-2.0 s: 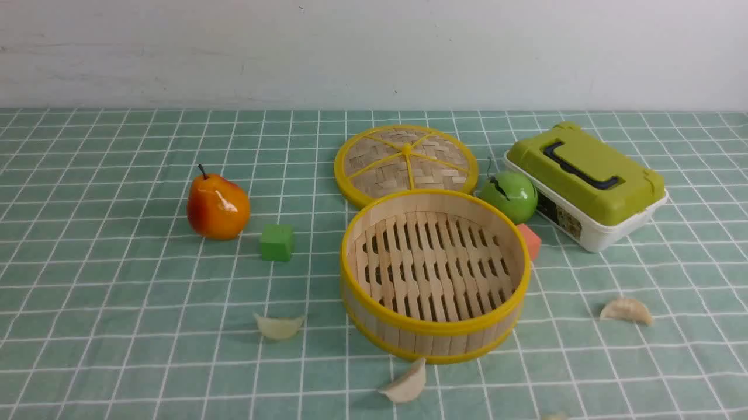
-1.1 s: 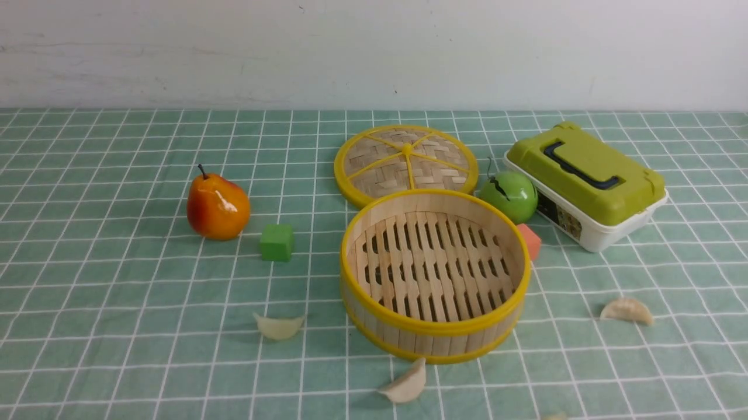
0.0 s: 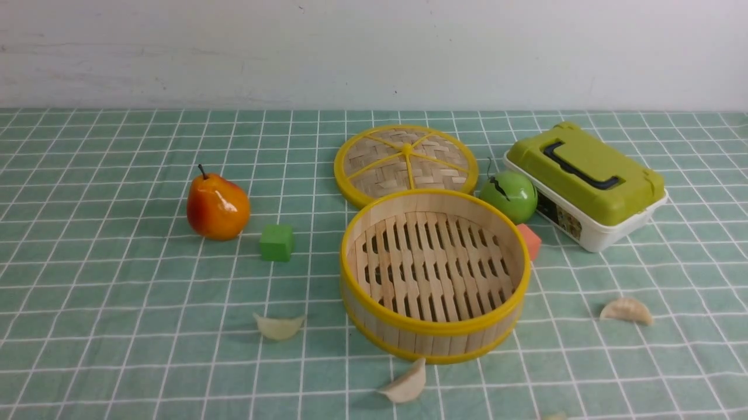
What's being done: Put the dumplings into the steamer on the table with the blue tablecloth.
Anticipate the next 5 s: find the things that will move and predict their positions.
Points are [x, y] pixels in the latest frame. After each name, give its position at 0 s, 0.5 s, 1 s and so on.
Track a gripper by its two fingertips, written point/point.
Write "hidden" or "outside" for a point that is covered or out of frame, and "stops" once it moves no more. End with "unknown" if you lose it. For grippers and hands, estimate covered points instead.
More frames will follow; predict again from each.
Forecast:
pale green dumpling: [279, 327] [279, 327] [279, 327] [279, 327] [279, 327] [279, 327] hidden [294, 308] [294, 308] [353, 224] [463, 249]
robot's left gripper: outside outside outside [169, 296]/[177, 299] [247, 308]/[292, 341] [264, 325]/[287, 345] [275, 317]/[275, 317] [292, 279]/[303, 285] [278, 300]/[312, 317] [349, 225]/[372, 232] [460, 248]/[482, 251]
robot's right gripper: outside outside outside [669, 384]/[669, 384] [672, 387]/[673, 386] [672, 387]/[673, 386] [671, 388]/[674, 385] [668, 381]/[671, 378] [665, 394]/[668, 391] [670, 383]/[675, 379] outside

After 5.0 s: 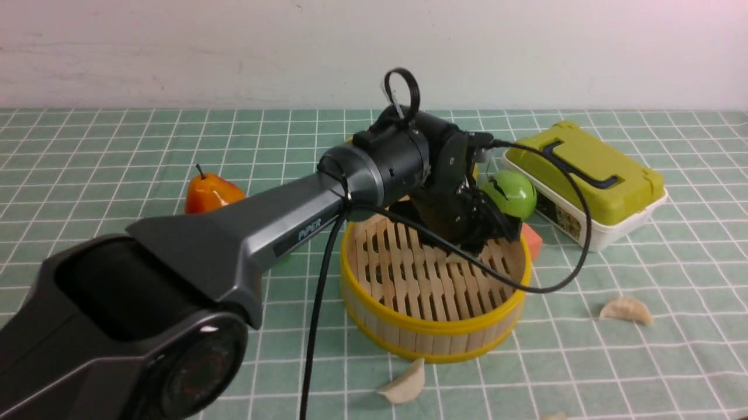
white dumpling: [406, 384] [406, 384] [406, 384] [406, 384] [405, 368] [396, 254] [400, 248] [405, 254] stops
pale green dumpling: [557, 418] [557, 418] [557, 418] [557, 418] [557, 418] [557, 418] [557, 418] hidden hidden hidden [487, 304]
robot's left gripper: [460, 248]/[482, 251] [415, 175]/[476, 189] [345, 289]/[401, 317] [392, 376]/[434, 417] [393, 393]/[415, 407] [401, 222]/[425, 228] [392, 260]/[422, 267] [395, 158]/[431, 166] [279, 244]/[279, 244] [188, 352]/[188, 352] [182, 366]/[183, 366]
robot's right gripper: outside outside/[736, 417] [723, 403]/[731, 394] [721, 394]/[730, 385] [723, 400]/[732, 390] [717, 403]/[728, 394] outside/[693, 418] outside [509, 418]/[574, 415] outside [489, 330]/[509, 323]

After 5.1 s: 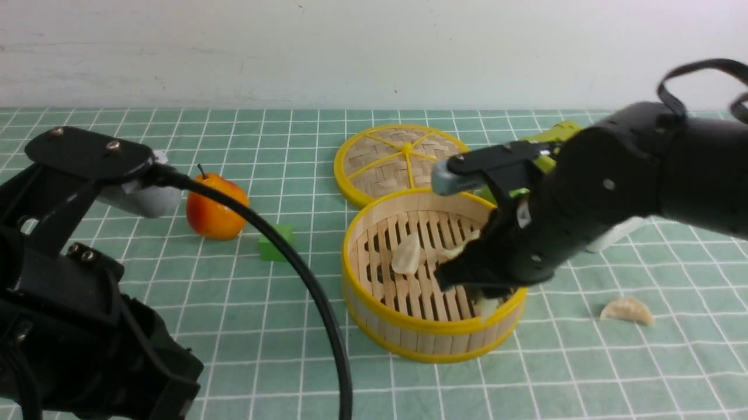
pale green dumpling: [487, 304] [439, 285] [432, 279] stops
beige dumpling: [626, 310] [626, 310] [626, 310] [626, 310] [626, 300] [509, 282] [475, 278] stops
robot's left gripper: [184, 375]/[184, 375] [174, 416]/[176, 417] [164, 408]/[166, 409] [169, 399]/[173, 401] [165, 405]/[169, 407] [168, 398]/[174, 402] outside outside outside stops
robot's right gripper: [468, 289]/[488, 282] [418, 280]/[445, 269] [552, 265]/[601, 247] [612, 309]/[653, 292] [618, 311]/[633, 305] [476, 264]/[491, 258] [460, 275]/[491, 264] [554, 222]/[554, 222] [727, 269]/[727, 269] outside outside

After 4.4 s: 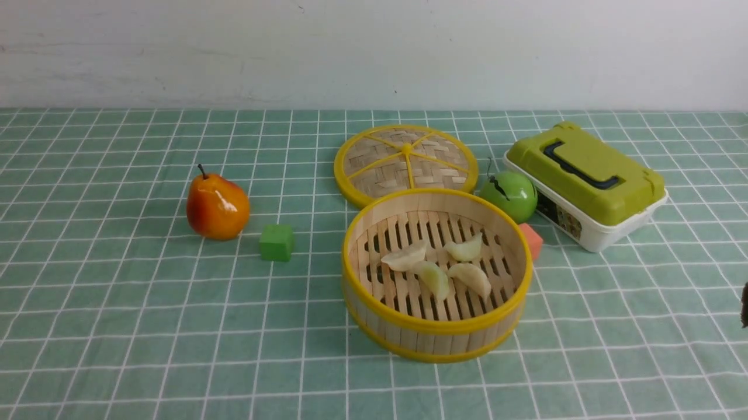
robot's left gripper: outside outside outside outside outside [21, 363]/[21, 363] outside outside outside outside outside

